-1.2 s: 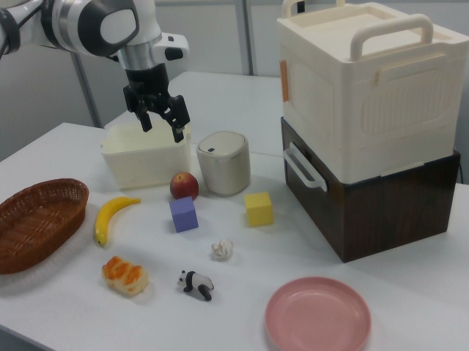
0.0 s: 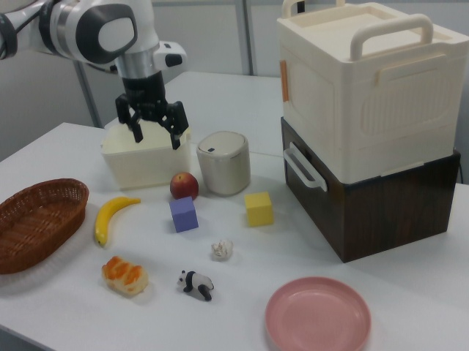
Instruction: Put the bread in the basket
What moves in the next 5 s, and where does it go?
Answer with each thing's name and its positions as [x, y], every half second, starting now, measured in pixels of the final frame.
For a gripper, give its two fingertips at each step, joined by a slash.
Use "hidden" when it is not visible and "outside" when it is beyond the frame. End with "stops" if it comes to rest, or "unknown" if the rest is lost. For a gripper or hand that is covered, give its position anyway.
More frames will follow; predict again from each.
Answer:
gripper: [176, 148]/[142, 143] [158, 194]/[118, 204] [156, 233]/[120, 251] [162, 235]/[131, 256] [146, 241]/[114, 260] [132, 249]/[99, 268] [130, 262]/[97, 280] [137, 251]/[105, 269] [147, 245]/[115, 263] [153, 243]/[121, 261] [152, 243]/[120, 261]

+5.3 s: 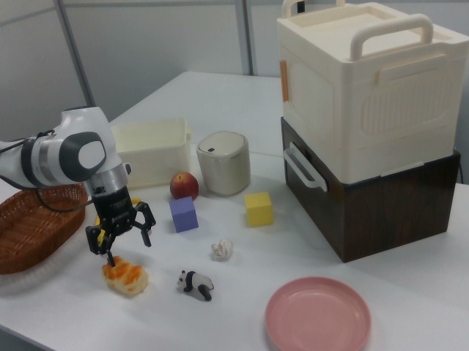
toasted bread roll: [125, 276] [125, 276] [126, 267] [128, 258] [130, 248] [99, 237] [66, 225] [33, 213] [41, 217] [53, 223] [53, 223]
gripper: [148, 248]/[116, 266] [138, 260]/[106, 279] [143, 267]/[114, 285] [135, 277]/[128, 281] [138, 257]/[133, 260] [102, 207]/[97, 208] [60, 203]/[55, 203] [32, 215]/[28, 216] [47, 210]/[23, 215] [65, 192]/[33, 197] [128, 156]/[99, 155]

